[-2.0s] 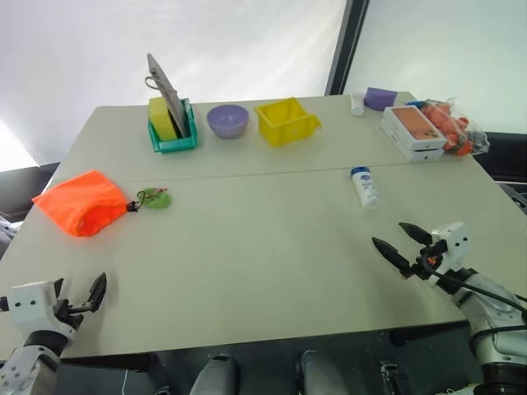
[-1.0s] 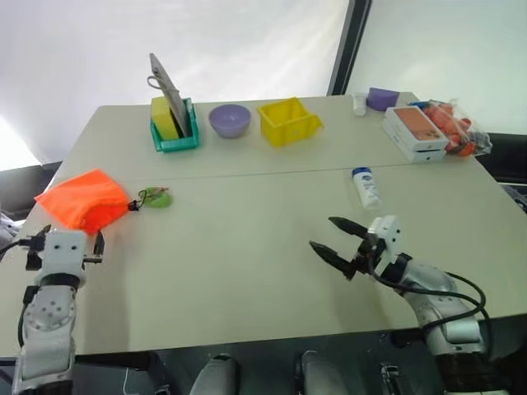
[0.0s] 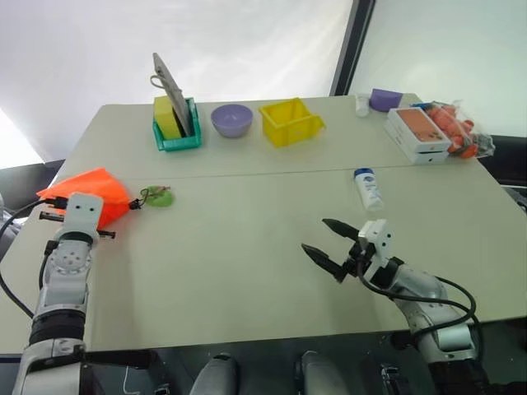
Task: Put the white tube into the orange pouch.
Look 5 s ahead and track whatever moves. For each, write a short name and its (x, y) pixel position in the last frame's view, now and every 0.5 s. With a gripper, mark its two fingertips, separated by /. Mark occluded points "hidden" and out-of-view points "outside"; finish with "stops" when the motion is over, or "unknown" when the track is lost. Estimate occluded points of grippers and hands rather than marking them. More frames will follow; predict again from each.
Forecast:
orange drawstring pouch: (87, 198) (167, 189) (236, 197) (233, 221) (232, 221) (231, 221) (231, 221) (231, 217) (228, 221) (223, 224) (209, 230)
white tube with blue cap: (369, 189) (370, 189) (362, 186) (366, 187) (349, 197) (284, 251) (263, 242) (253, 217) (244, 216) (236, 215) (236, 216)
green plush drawstring charm: (157, 197) hidden (273, 204) (277, 222) (277, 222) (276, 221) (275, 221) hidden hidden (257, 227) (258, 228)
left gripper: (76, 208)/(89, 211) (174, 197)/(182, 202) (227, 173)/(232, 176) (221, 220)/(226, 223) (225, 221)/(230, 224) (231, 219)/(235, 222) (235, 225)/(238, 230) (245, 239)/(249, 243) (241, 242)/(245, 246) (231, 244)/(235, 249) (196, 248)/(200, 252)
right gripper: (301, 244)/(322, 219) (342, 197)/(373, 186) (357, 201)/(379, 198) (355, 195)/(380, 192) (348, 209)/(365, 204) (292, 270)/(307, 251) (268, 257)/(286, 242) (251, 231)/(269, 219) (248, 239)/(264, 217) (247, 253)/(265, 222) (269, 249)/(287, 220)

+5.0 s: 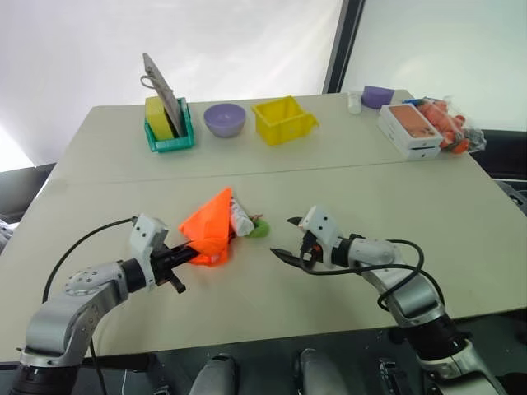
white tube with blue cap: (236, 216) (236, 216) (233, 220) (233, 222) (233, 222) (238, 212) (247, 203) (247, 202) (253, 194) (267, 198) (256, 269)
left gripper: (196, 248)/(200, 252) (194, 250)/(198, 254) (189, 238)/(193, 242) (188, 232)/(192, 236) (189, 232)/(193, 236) (190, 232)/(194, 236) (190, 233)/(194, 237) (190, 233)/(194, 237) (190, 234)/(194, 238) (192, 232)/(196, 237) (200, 229)/(204, 235)
right gripper: (269, 249)/(287, 220) (252, 239)/(268, 216) (260, 243)/(274, 221) (244, 241)/(259, 221) (226, 247)/(246, 223) (241, 234)/(258, 221) (263, 218)/(276, 213) (251, 216)/(268, 204) (257, 209)/(274, 199) (273, 215)/(290, 206) (273, 288)/(287, 267)

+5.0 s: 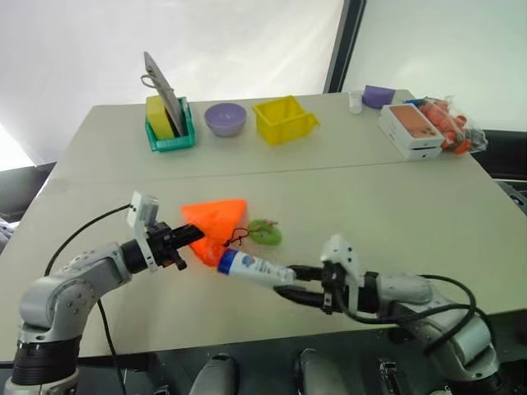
orange drawstring pouch: (212, 228) (214, 229) (227, 218) (228, 223) (228, 227) (221, 231) (223, 232) (228, 232) (234, 233) stops
white tube with blue cap: (256, 269) (236, 256) (255, 230) (232, 222) (227, 225) (224, 228) (227, 230) (231, 232) stops
green plush drawstring charm: (264, 232) (264, 233) (271, 226) hidden (272, 225) (268, 229) (281, 223) (312, 211) (323, 203) (325, 196) (334, 192)
left gripper: (200, 229)/(204, 235) (220, 226)/(224, 233) (238, 230)/(241, 233) (248, 242)/(251, 245) (232, 243)/(235, 246) (208, 235)/(214, 240) (207, 224)/(222, 239) (213, 206)/(229, 223) (253, 204)/(267, 231) (279, 215)/(291, 244) (277, 210)/(290, 237)
right gripper: (273, 288)/(287, 267) (249, 276)/(265, 256) (261, 245)/(277, 232) (242, 237)/(256, 217) (246, 246)/(266, 214) (267, 244)/(284, 217) (278, 237)/(290, 218) (317, 216)/(323, 210) (330, 210)/(336, 204) (333, 202)/(339, 197) (341, 198)/(347, 193)

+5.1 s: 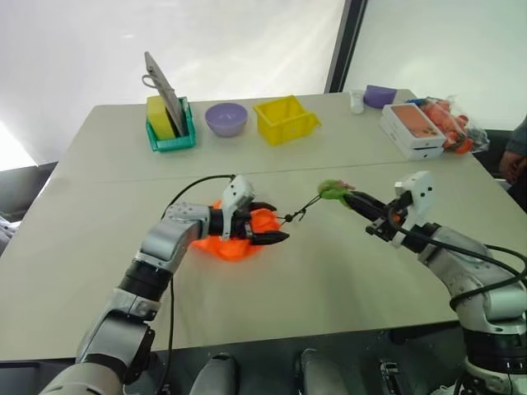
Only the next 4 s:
orange drawstring pouch: (235, 231) (236, 232) (233, 234) (236, 236) (234, 237) (233, 237) (225, 234) stops
green plush drawstring charm: (336, 191) (338, 197) (332, 195) (324, 195) (324, 194) (324, 194) (344, 193) (346, 210) (344, 220)
left gripper: (277, 209)/(290, 235) (275, 208)/(288, 233) (280, 209)/(290, 225) (291, 224)/(297, 237) (287, 223)/(291, 233) (283, 223)/(285, 230) (270, 235)/(271, 240) (255, 213)/(262, 229) (182, 210)/(201, 225)
right gripper: (343, 197)/(349, 192) (345, 203)/(351, 199) (339, 202)/(346, 197) (331, 203)/(338, 197) (331, 201)/(339, 196) (332, 199)/(339, 194) (351, 196)/(358, 192) (345, 211)/(361, 201) (349, 226)/(369, 213)

